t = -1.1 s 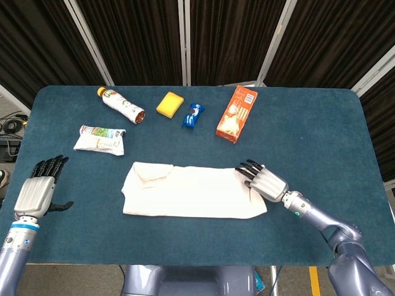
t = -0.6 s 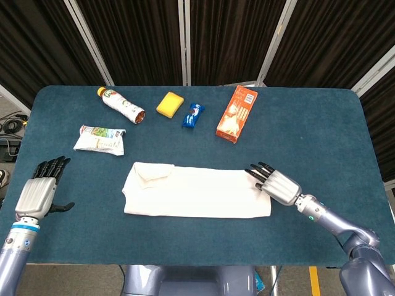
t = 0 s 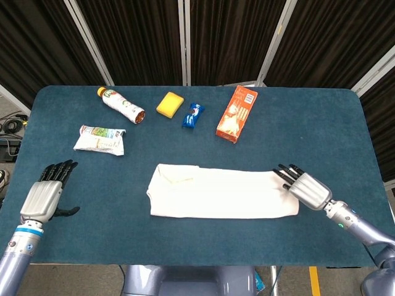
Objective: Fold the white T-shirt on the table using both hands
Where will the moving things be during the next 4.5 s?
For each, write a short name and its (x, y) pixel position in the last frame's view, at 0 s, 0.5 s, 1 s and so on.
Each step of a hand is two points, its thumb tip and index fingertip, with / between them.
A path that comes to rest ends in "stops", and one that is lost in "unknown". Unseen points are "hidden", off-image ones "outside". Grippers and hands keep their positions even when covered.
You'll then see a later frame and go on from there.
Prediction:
white T-shirt: (221, 192) (253, 194) (244, 194) (231, 193) (222, 193) stops
left robot hand: (79, 208)/(77, 163) (80, 208)/(78, 162) (78, 208)/(75, 162) stops
right robot hand: (283, 186)/(273, 170) (315, 184)/(307, 168) (287, 180)/(277, 164) (247, 171)/(237, 156) (216, 163)/(208, 148) (197, 169)/(189, 155) (191, 178)/(183, 165) (187, 183)/(180, 170) (184, 187)/(176, 175) (184, 187)/(171, 178)

